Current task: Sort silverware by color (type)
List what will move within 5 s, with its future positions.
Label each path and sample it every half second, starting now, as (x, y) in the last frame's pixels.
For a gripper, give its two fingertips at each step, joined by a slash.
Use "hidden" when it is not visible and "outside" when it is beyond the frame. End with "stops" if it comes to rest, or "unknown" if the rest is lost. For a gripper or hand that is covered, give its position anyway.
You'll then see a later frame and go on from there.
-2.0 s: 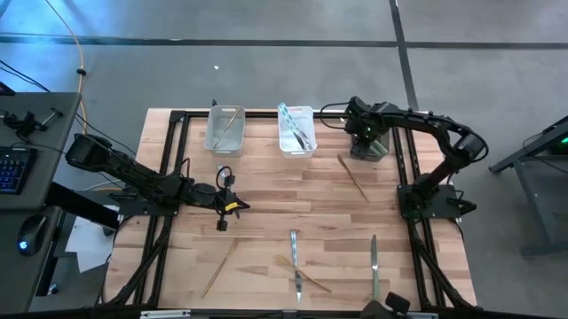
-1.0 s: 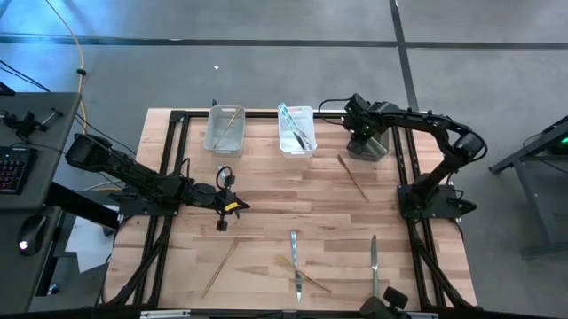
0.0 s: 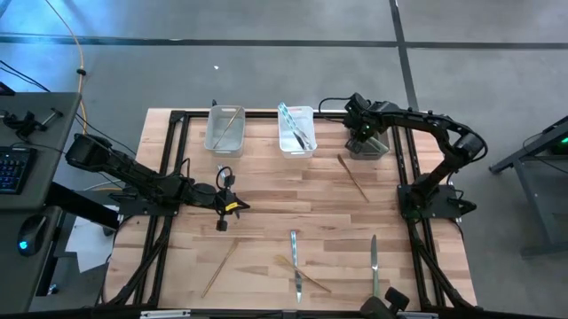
robot's right gripper: (357, 136)/(357, 136) (356, 132)/(356, 132) (359, 120)/(359, 120) (360, 125)/(361, 125) (352, 130)/(357, 124) (354, 135)/(359, 129) (355, 136)/(358, 132) (356, 132)/(356, 132) (357, 128)/(357, 128) (357, 133)/(359, 131) (355, 138)/(360, 132)

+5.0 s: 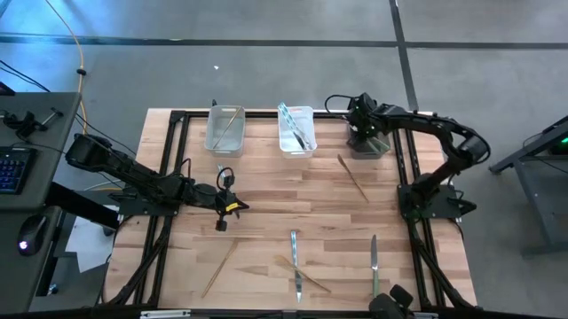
robot's right gripper: (355, 138)/(360, 132) (355, 134)/(355, 134) (352, 128)/(352, 128) (351, 125)/(351, 125) (356, 135)/(361, 129) (352, 135)/(357, 128) (353, 132)/(354, 131) (350, 128)/(350, 128) (351, 122)/(351, 122) (353, 110)/(353, 110) (367, 108)/(367, 108)

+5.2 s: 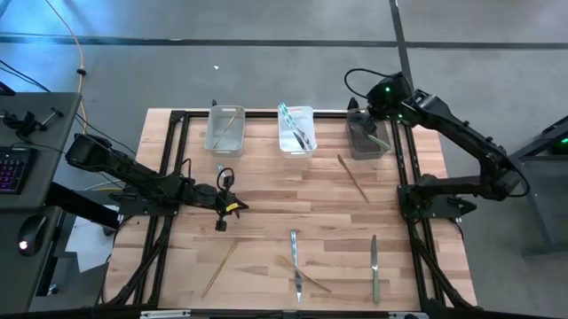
green-handled knife: (367, 127) (363, 128) (360, 129) (359, 129) (360, 135) (361, 138) stops
robot's right gripper: (368, 109)/(368, 109) (358, 110)/(358, 110) (353, 105)/(353, 105) (350, 99)/(354, 96) (355, 105)/(356, 104) (363, 130)/(366, 128) (357, 139)/(363, 134) (359, 142)/(363, 139) (360, 140)/(361, 140) (362, 129)/(362, 129) (357, 128)/(357, 128)

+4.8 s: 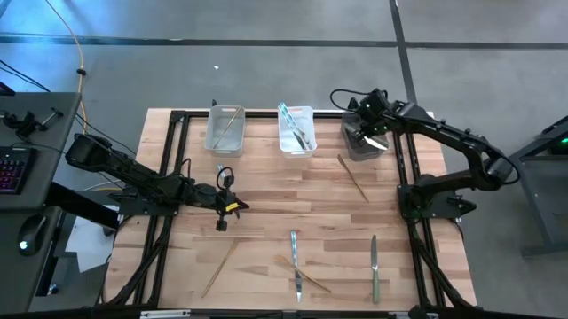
robot's left gripper: (249, 208)/(249, 208) (250, 207)/(250, 207) (250, 210)/(250, 210) (251, 218)/(251, 218) (264, 231)/(263, 235) (283, 253)/(280, 262) (282, 257)/(278, 264) (282, 248)/(279, 254) (283, 246)/(280, 252) (283, 244)/(281, 248) (282, 247)/(282, 247)
robot's right gripper: (362, 129)/(362, 129) (332, 125)/(332, 125) (312, 148)/(312, 148) (313, 169)/(313, 169) (312, 182)/(312, 182) (312, 182)/(312, 182) (314, 180)/(314, 180) (313, 179)/(313, 179) (313, 179)/(313, 179) (313, 179)/(313, 179) (315, 190)/(315, 190)

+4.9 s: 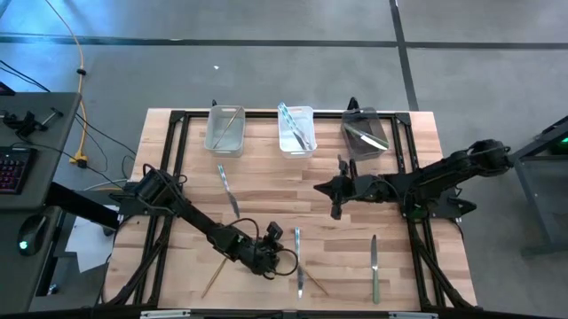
gold knife: (304, 273) (308, 267) (310, 260) (302, 251) (298, 246) (297, 246) (297, 247) (308, 248) (315, 249) stops
blue patterned-handle knife: (299, 262) (302, 259) (304, 256) (302, 250) (302, 246) stops
robot's left gripper: (282, 247)/(282, 247) (282, 248)/(282, 249) (280, 248)/(280, 248) (274, 242)/(274, 242) (274, 242)/(274, 242) (274, 244)/(274, 244) (272, 240)/(270, 247) (289, 241)/(287, 251) (291, 241)/(289, 249) (289, 239)/(288, 244) (287, 240)/(287, 241)
robot's right gripper: (314, 187)/(314, 187) (321, 204)/(321, 202) (327, 225)/(328, 219) (320, 247)/(322, 239) (322, 252)/(325, 243) (325, 251)/(326, 250) (324, 251)/(324, 251) (320, 249)/(320, 249) (316, 250)/(316, 250) stops

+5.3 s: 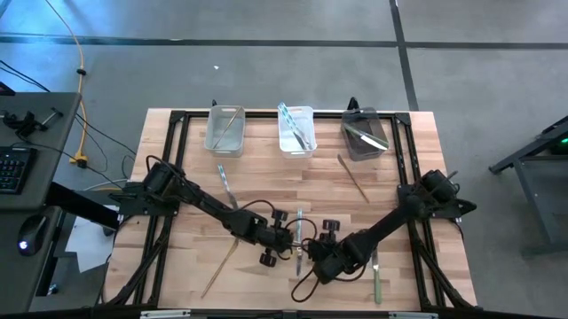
gold knife: (313, 246) (289, 214) (265, 178) (245, 149) (230, 130) stops
blue patterned-handle knife: (299, 243) (281, 229) stops
robot's left gripper: (285, 238)/(285, 238) (268, 218)/(268, 219) (253, 174)/(253, 174) (239, 149)/(239, 149) (229, 132)/(229, 132) (226, 127)/(226, 127) (232, 127)/(232, 127) (230, 128)/(231, 128) (230, 124)/(232, 126) (241, 142)/(241, 142) (252, 170)/(252, 170)
robot's right gripper: (316, 250)/(317, 243) (321, 239)/(321, 238) (324, 229)/(324, 229) (331, 209)/(331, 209) (329, 206)/(329, 206) (329, 206)/(329, 206) (329, 206)/(329, 206) (329, 206)/(329, 206) (329, 206)/(329, 206) (330, 197)/(330, 197) (327, 185)/(327, 185)

